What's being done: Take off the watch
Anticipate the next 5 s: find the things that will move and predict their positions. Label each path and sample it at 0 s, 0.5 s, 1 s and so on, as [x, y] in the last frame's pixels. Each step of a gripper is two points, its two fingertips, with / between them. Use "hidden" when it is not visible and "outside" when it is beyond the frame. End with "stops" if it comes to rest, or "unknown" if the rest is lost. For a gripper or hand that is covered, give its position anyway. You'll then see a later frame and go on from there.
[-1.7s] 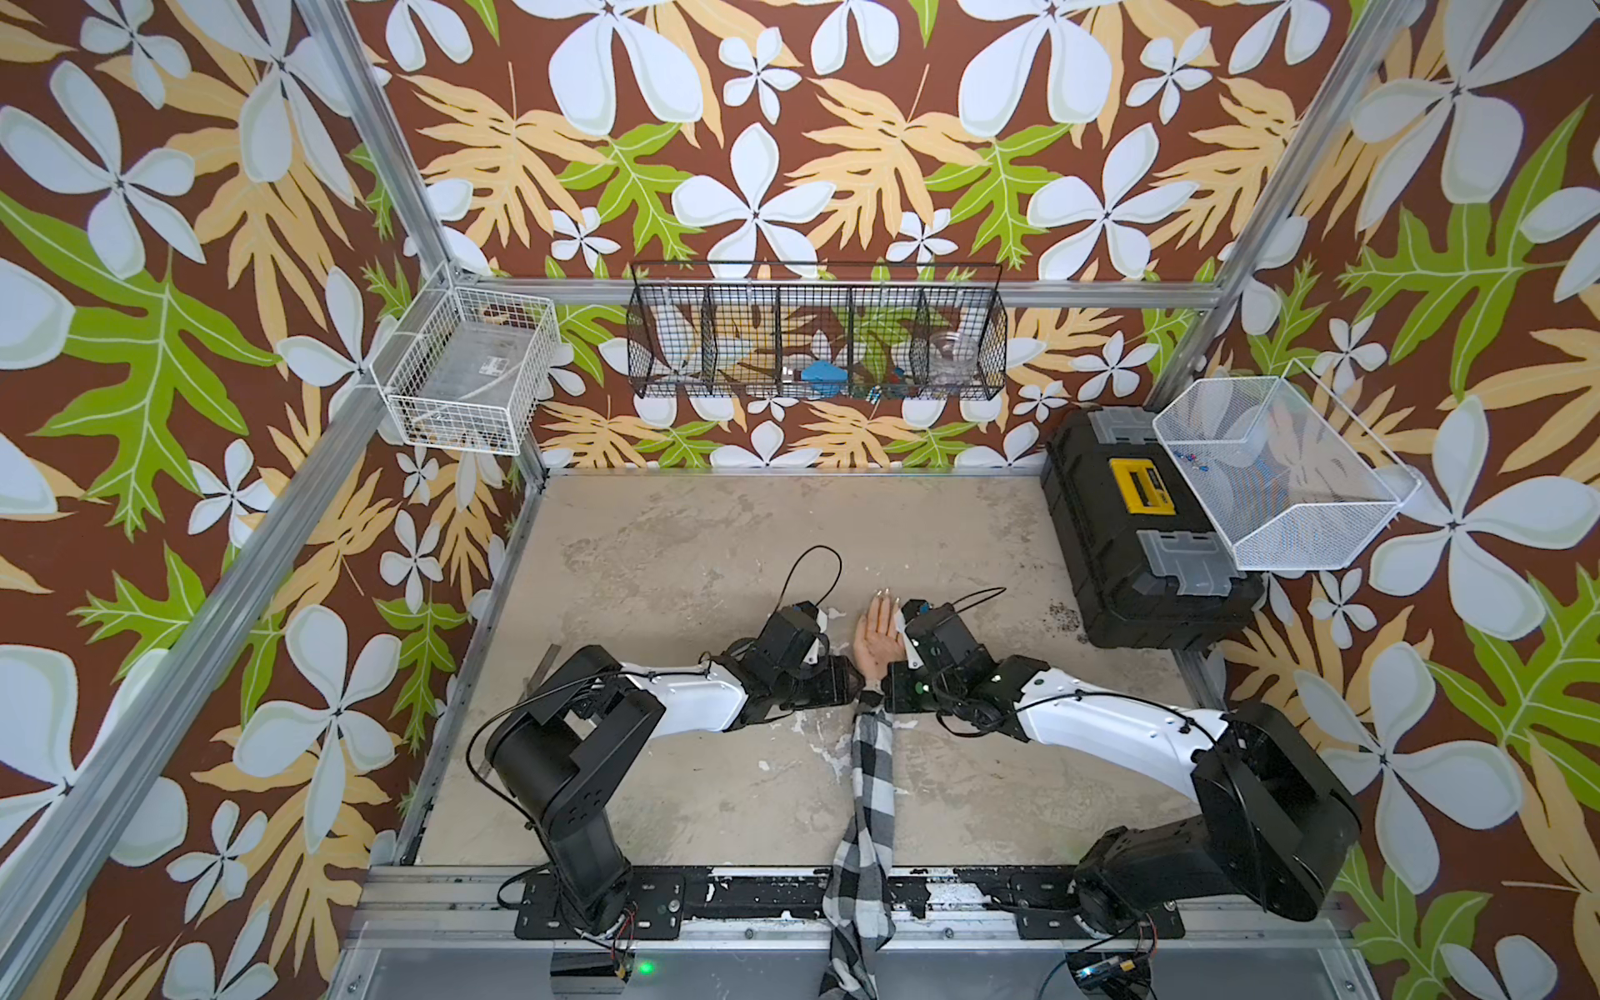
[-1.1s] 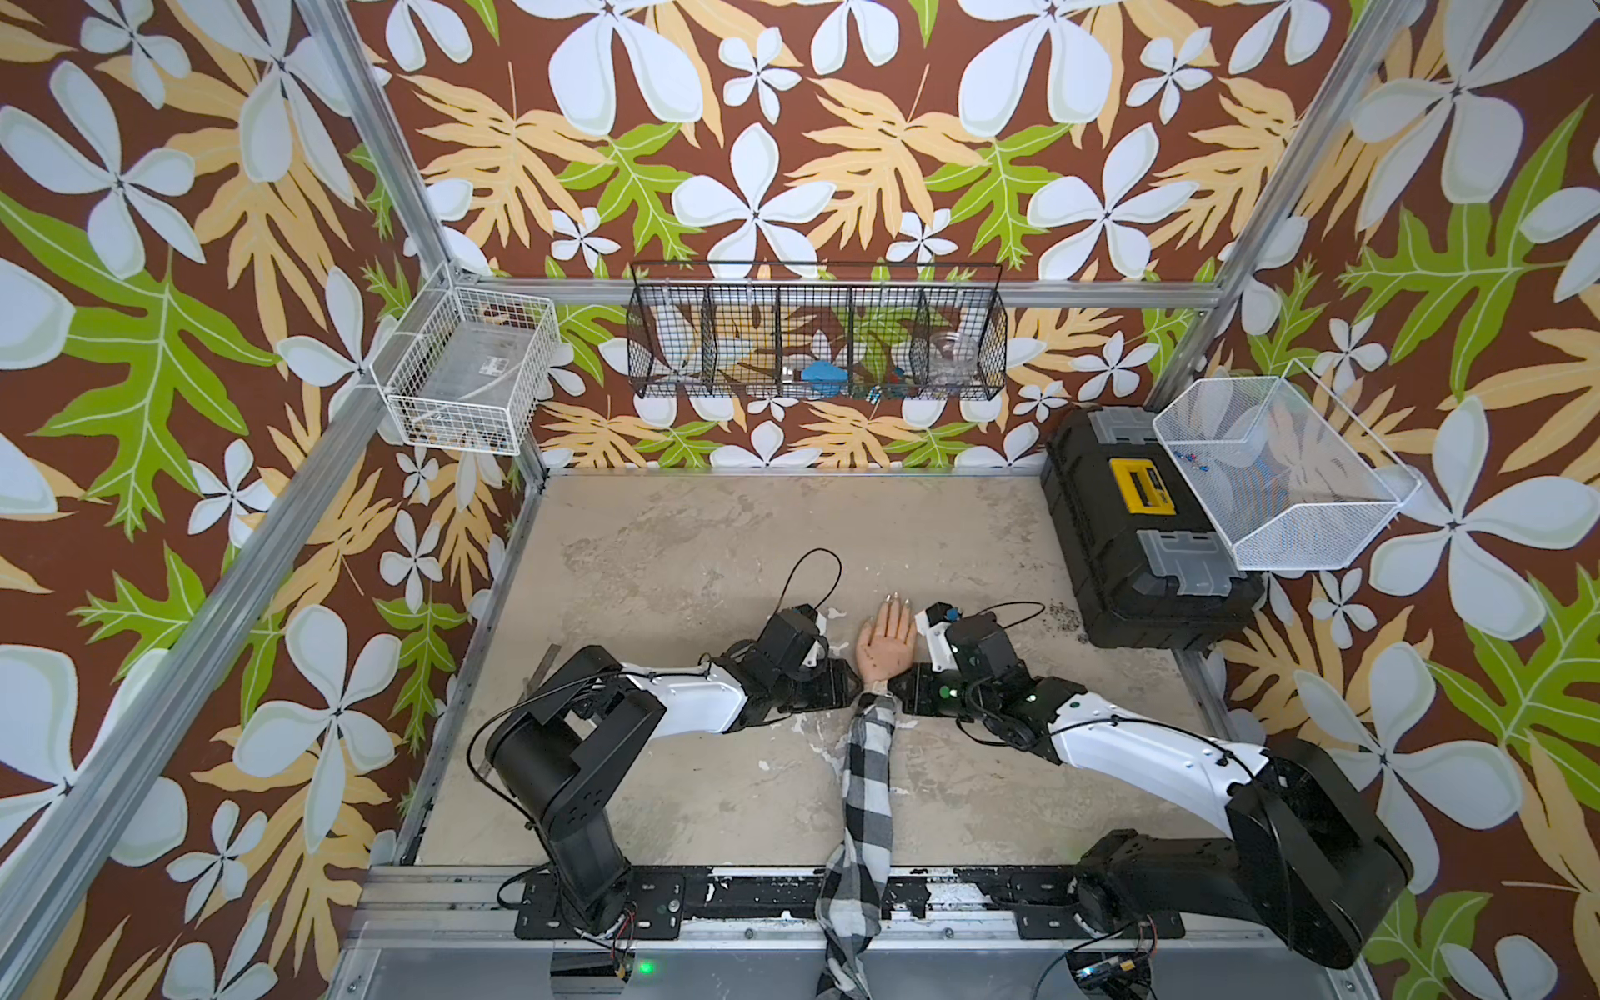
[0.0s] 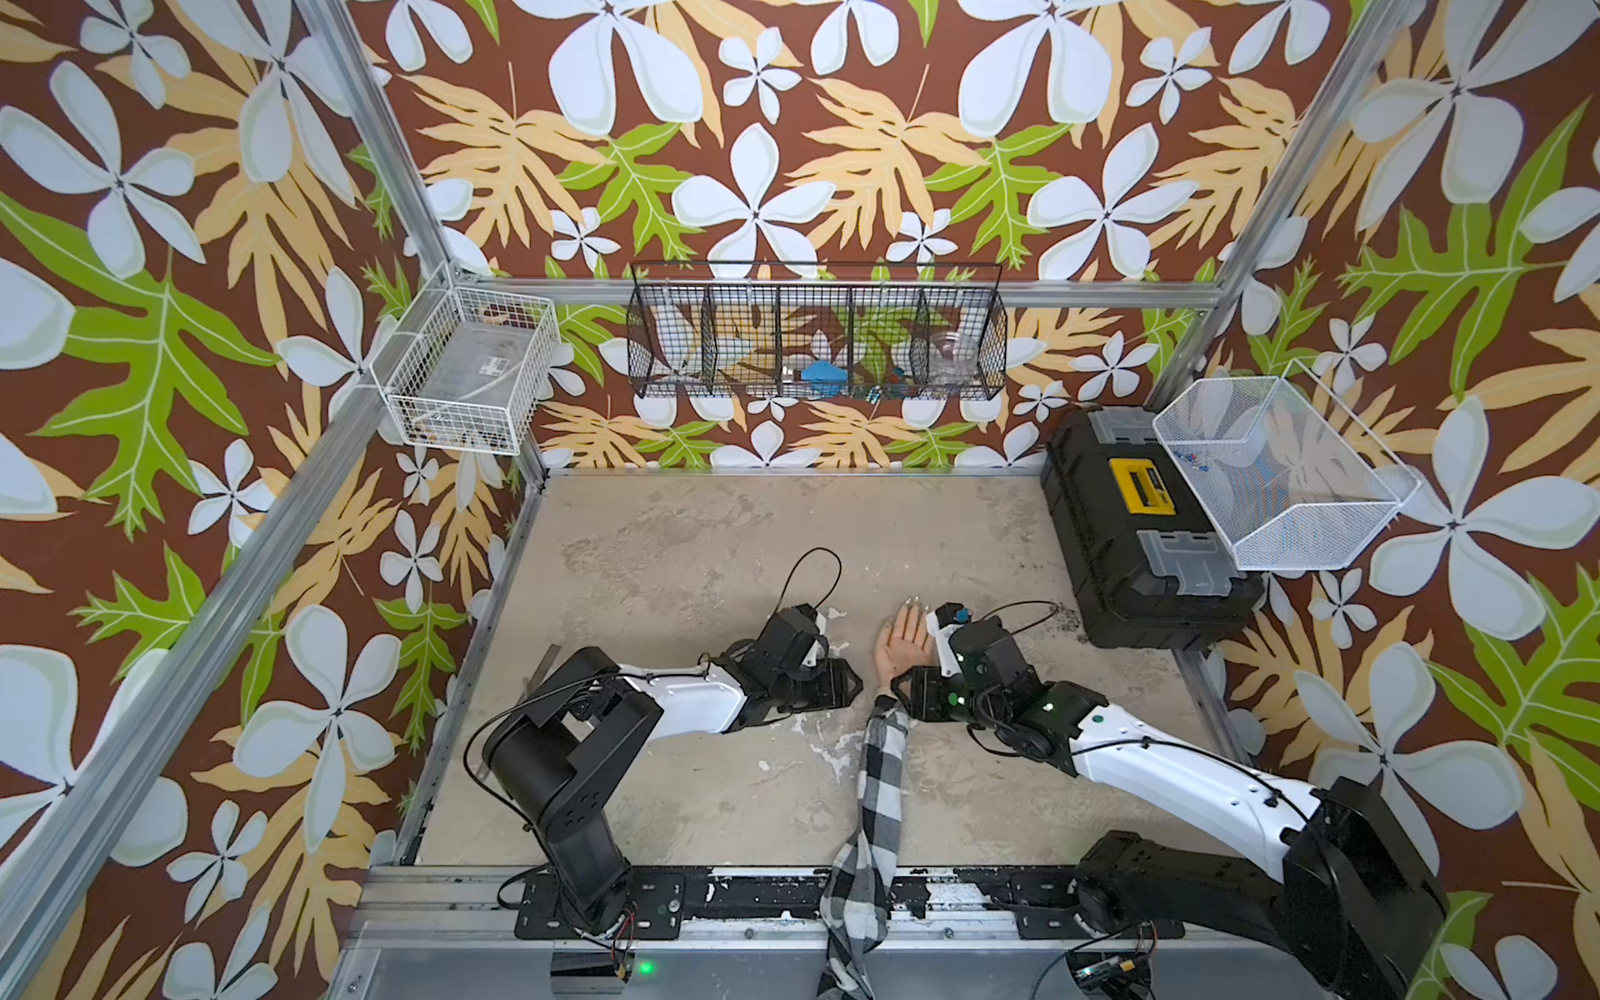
robot's left gripper: [831, 691]/[863, 686] [831, 691]/[863, 686] [845, 683]/[877, 679] [871, 689]/[903, 687] [870, 699]/[902, 697] stops
robot's right gripper: [892, 685]/[918, 685] [894, 684]/[914, 682] [909, 685]/[910, 685] [910, 685]/[912, 685] [919, 685]/[920, 686] [944, 710]/[945, 711] [948, 728]/[949, 728] [911, 676]/[940, 681] [912, 677]/[924, 680] [928, 688]/[930, 689] [932, 703]/[934, 704]

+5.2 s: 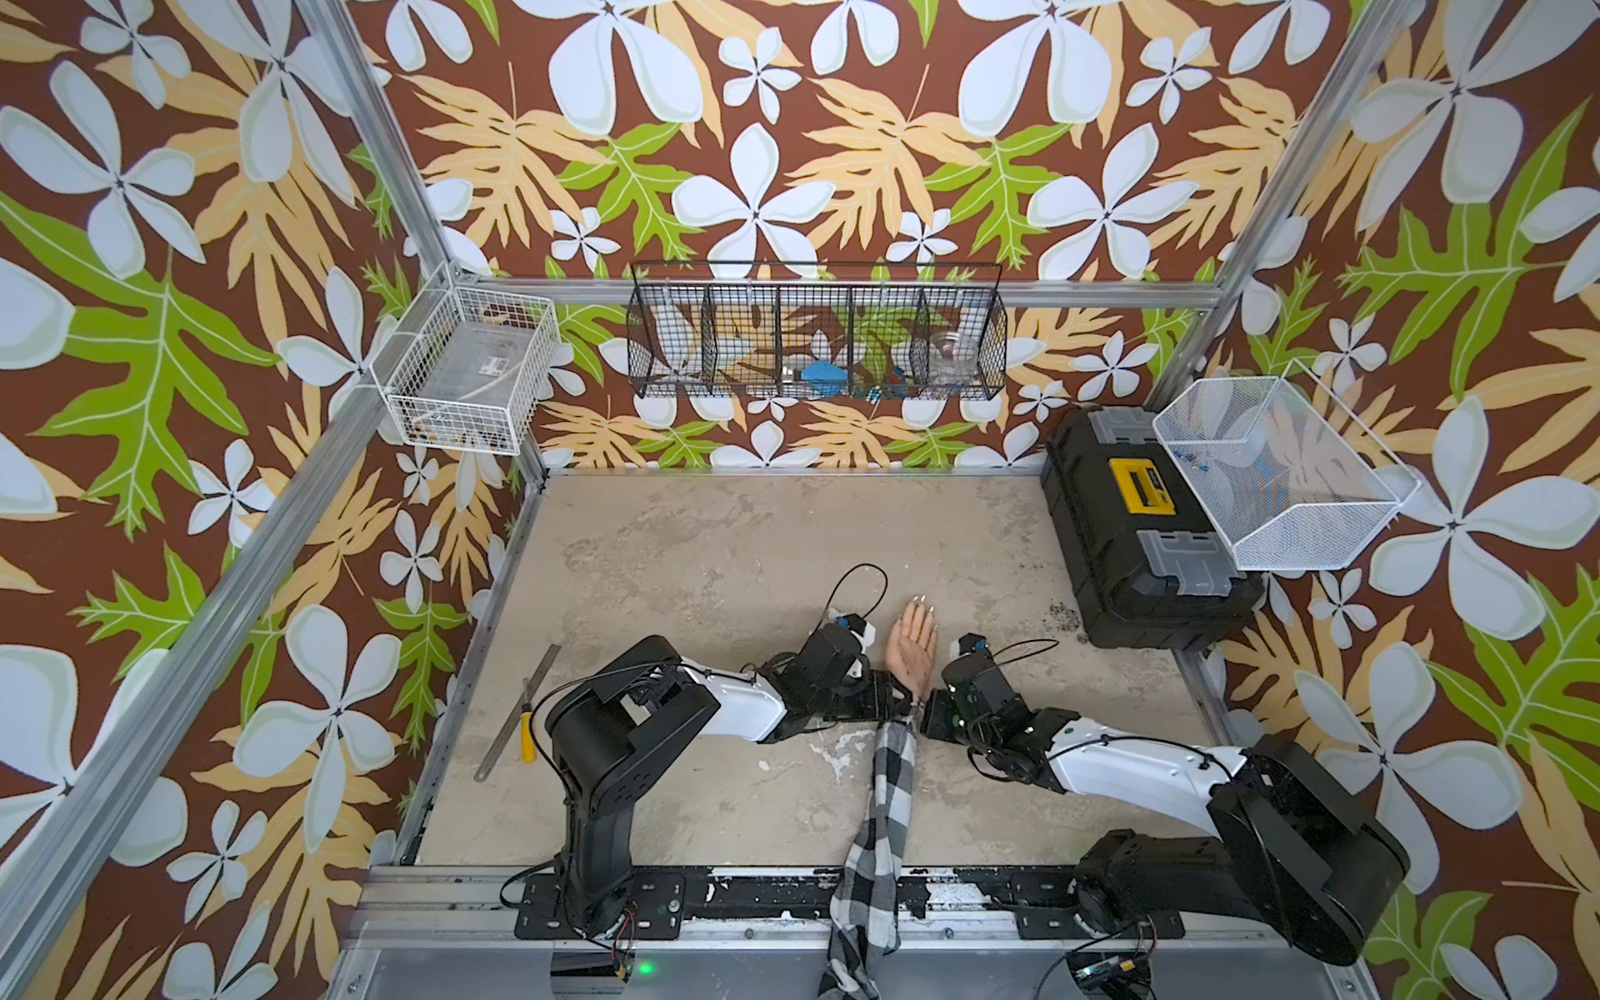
robot's left gripper: [880, 701]/[908, 699] [869, 697]/[904, 695] [855, 684]/[893, 687] [862, 684]/[903, 692] [865, 681]/[907, 692] [857, 680]/[899, 691] [851, 677]/[893, 689] [865, 686]/[907, 701] [855, 678]/[898, 694] [843, 669]/[886, 684] [865, 683]/[908, 702]

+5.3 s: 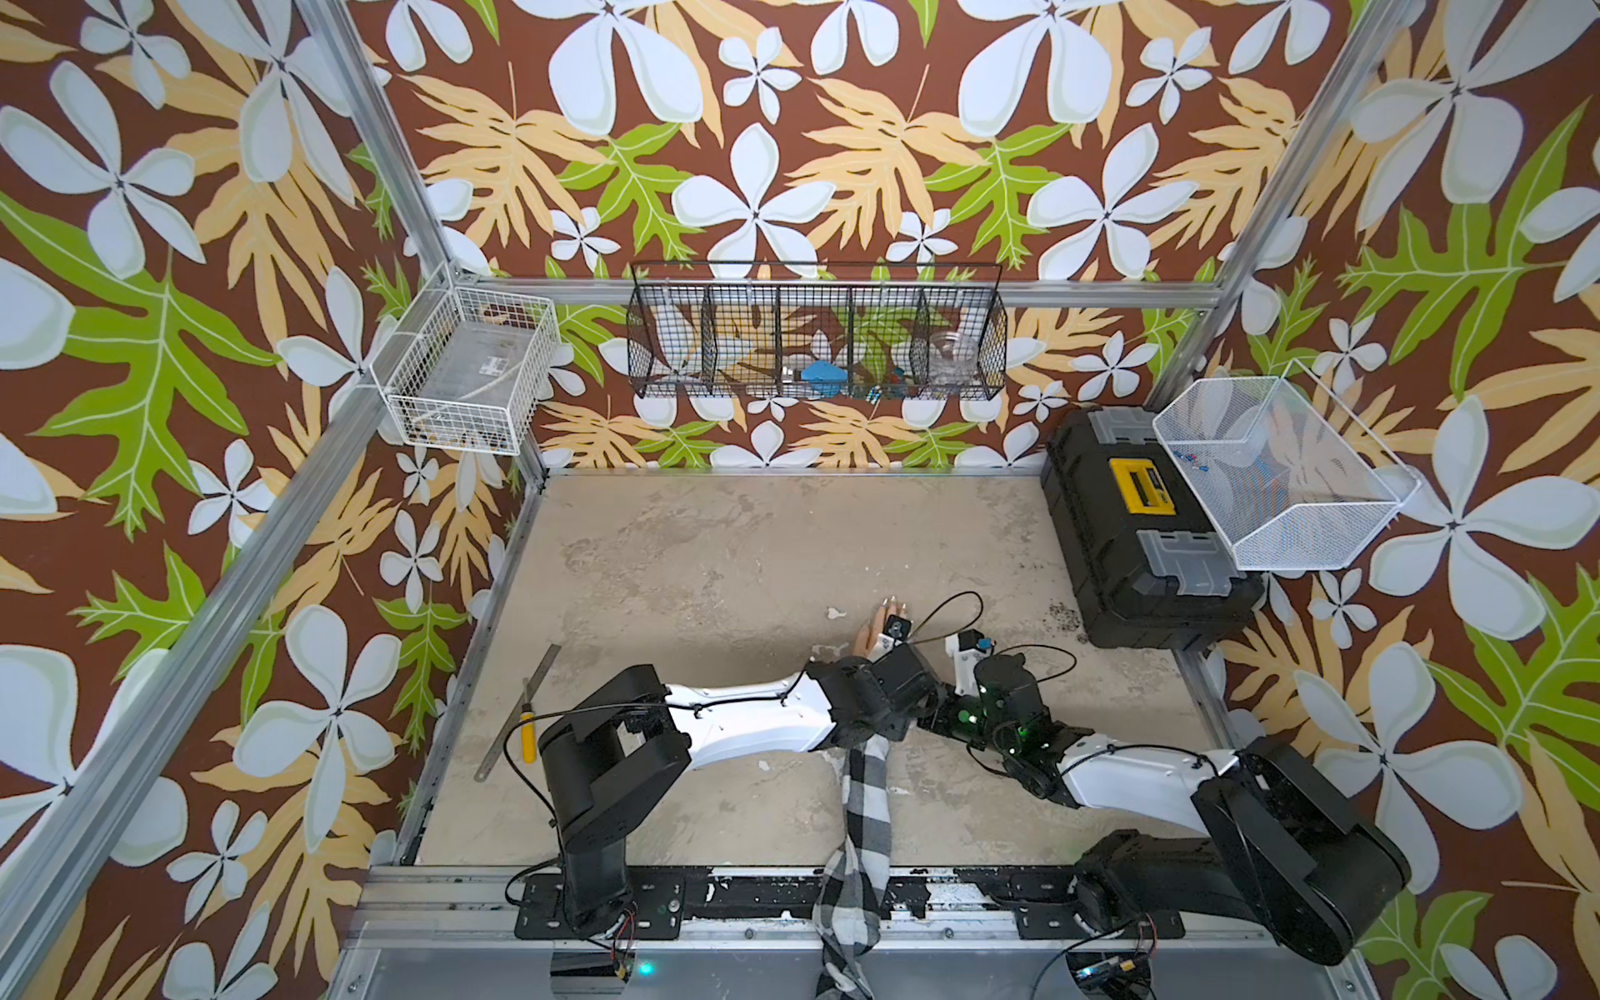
robot's left gripper: [861, 684]/[903, 703] [848, 678]/[890, 696] [846, 673]/[889, 689] [862, 684]/[905, 703] [834, 671]/[876, 685] [852, 672]/[894, 687] [857, 677]/[900, 695] [857, 680]/[899, 699] [857, 676]/[897, 695] [847, 671]/[886, 690] [837, 663]/[877, 680]

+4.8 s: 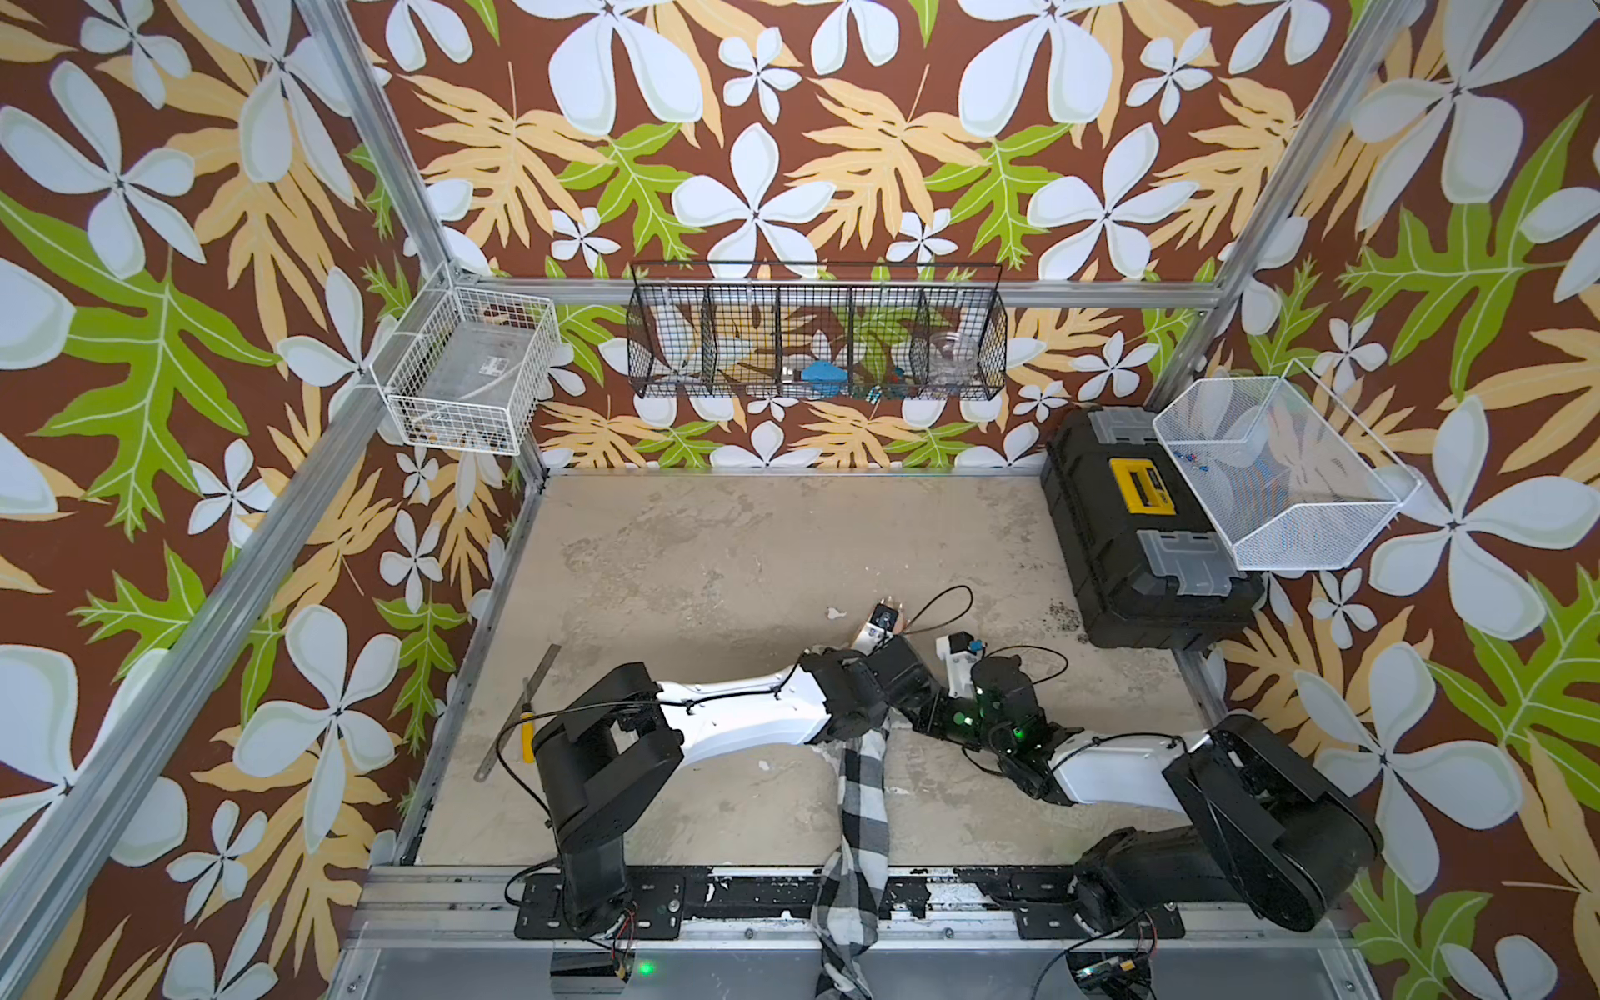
robot's left gripper: [838, 667]/[876, 685] [826, 670]/[867, 683] [815, 686]/[856, 697] stops
robot's right gripper: [894, 700]/[895, 701] [889, 680]/[890, 681] [871, 666]/[883, 670] [894, 688]/[918, 701] [892, 693]/[908, 708] [883, 685]/[895, 702] [875, 675]/[883, 690] [861, 656]/[867, 669] [898, 665]/[917, 665] [894, 706]/[912, 700] [885, 701]/[903, 694]

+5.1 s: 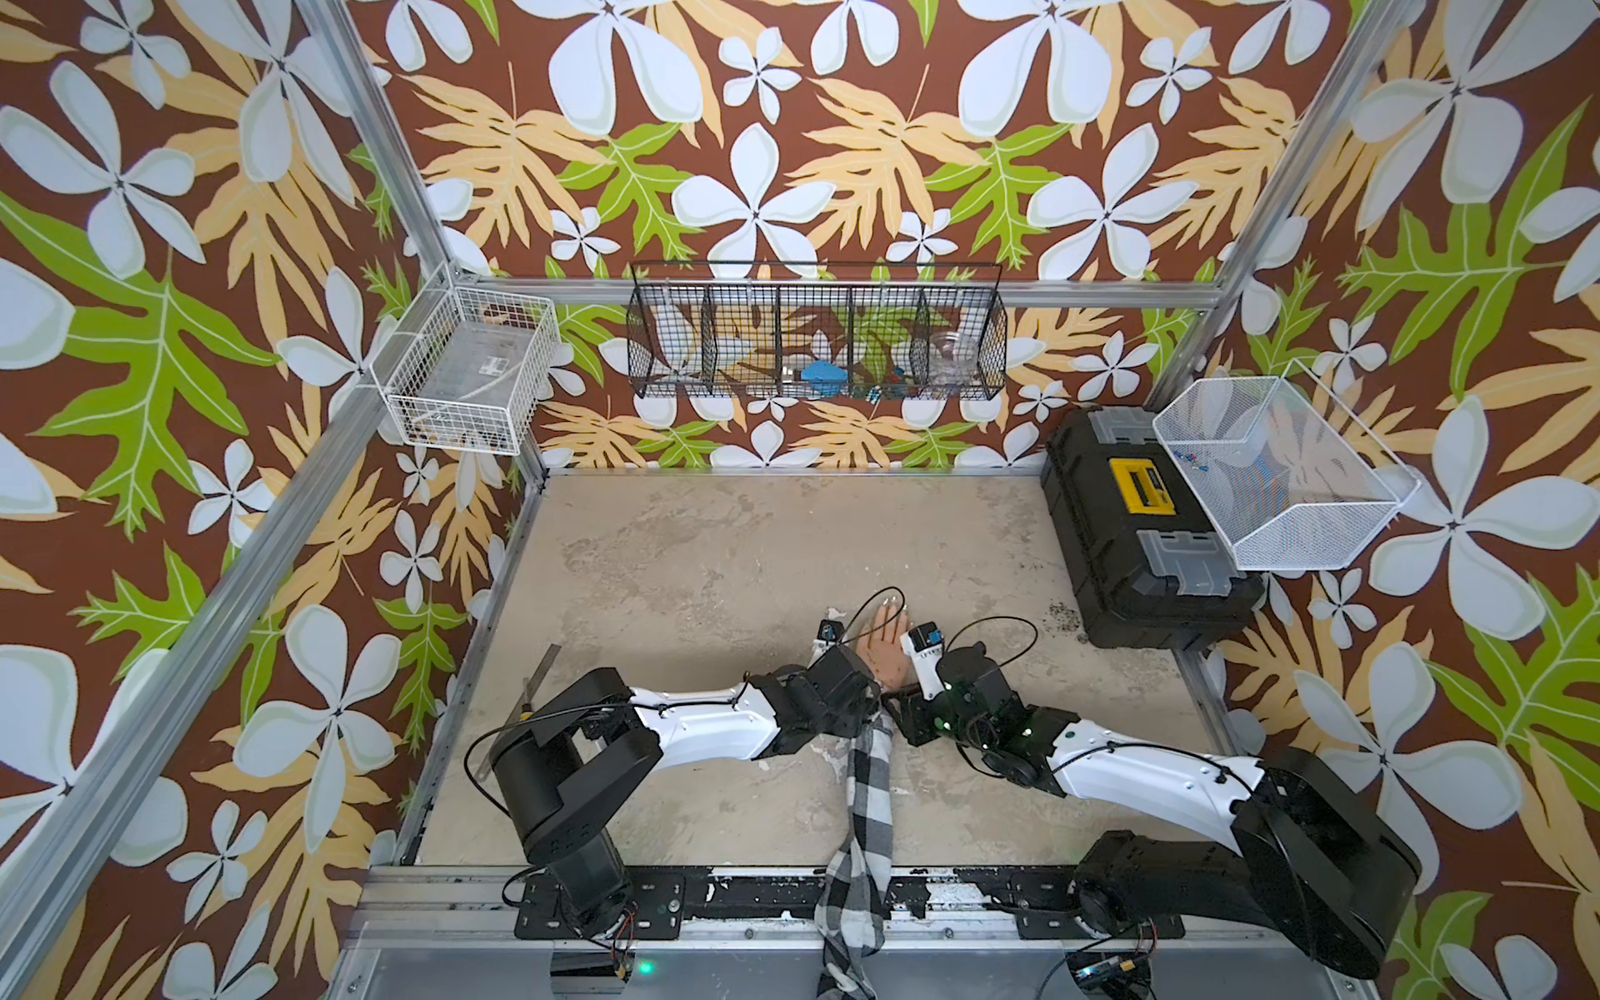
robot's left gripper: [819, 695]/[858, 703] [818, 696]/[857, 704] [818, 696]/[858, 704] [818, 687]/[858, 694] [840, 678]/[880, 686] [852, 683]/[892, 691] [834, 666]/[874, 670] [830, 677]/[870, 683] [852, 682]/[892, 689] [843, 669]/[884, 672] [838, 661]/[880, 662]
robot's right gripper: [882, 699]/[901, 692] [884, 688]/[887, 687] [889, 690]/[890, 689] [893, 676]/[895, 676] [894, 687]/[895, 687] [893, 686]/[894, 686] [897, 694]/[899, 694] [898, 693]/[899, 693] [897, 693]/[898, 693] [905, 705]/[906, 705] [911, 670]/[913, 670]

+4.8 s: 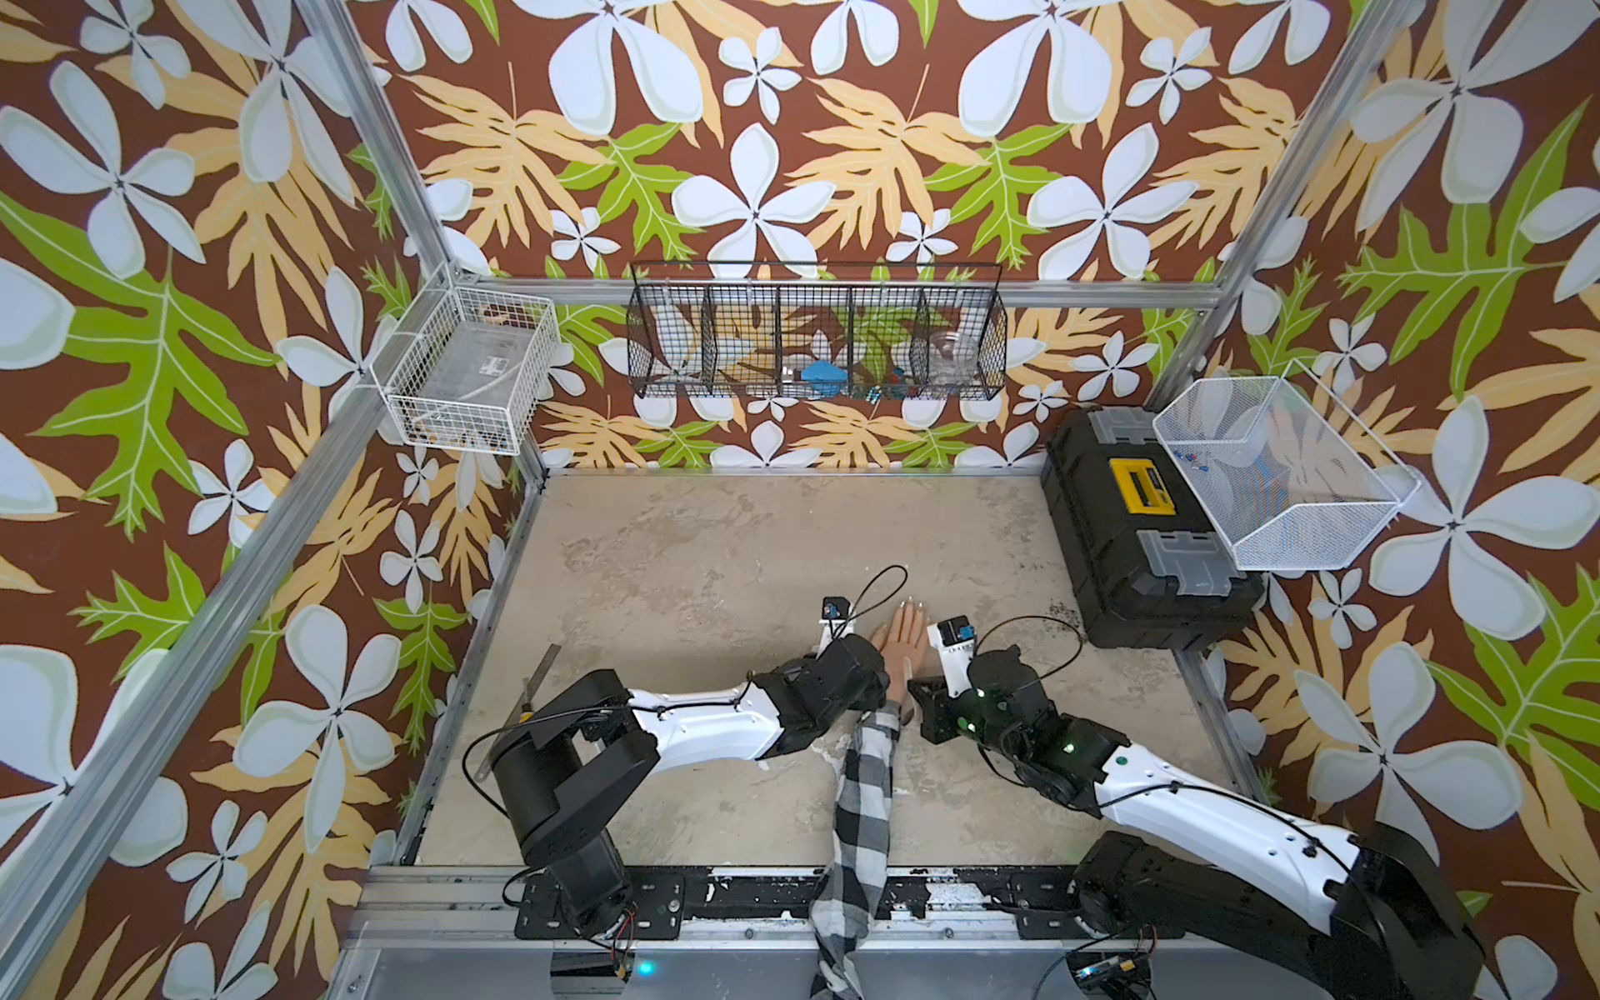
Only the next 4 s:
beige wristwatch: [905, 702] [928, 697] [970, 697] [970, 694] [968, 682] [972, 675] stops
robot's left gripper: [841, 663]/[882, 665] [836, 656]/[878, 658] [829, 654]/[872, 657] [827, 651]/[870, 653] [829, 644]/[872, 646] [814, 617]/[865, 618] [665, 587]/[732, 573] [590, 639]/[656, 625] [589, 613]/[654, 600]
robot's right gripper: [909, 685]/[910, 685] [939, 643]/[940, 643] [995, 638]/[997, 638] [994, 629]/[995, 629] [981, 616]/[989, 617] [964, 595]/[1023, 605] [998, 578]/[1062, 590] [1015, 620]/[1082, 625] [1029, 610]/[1095, 618]

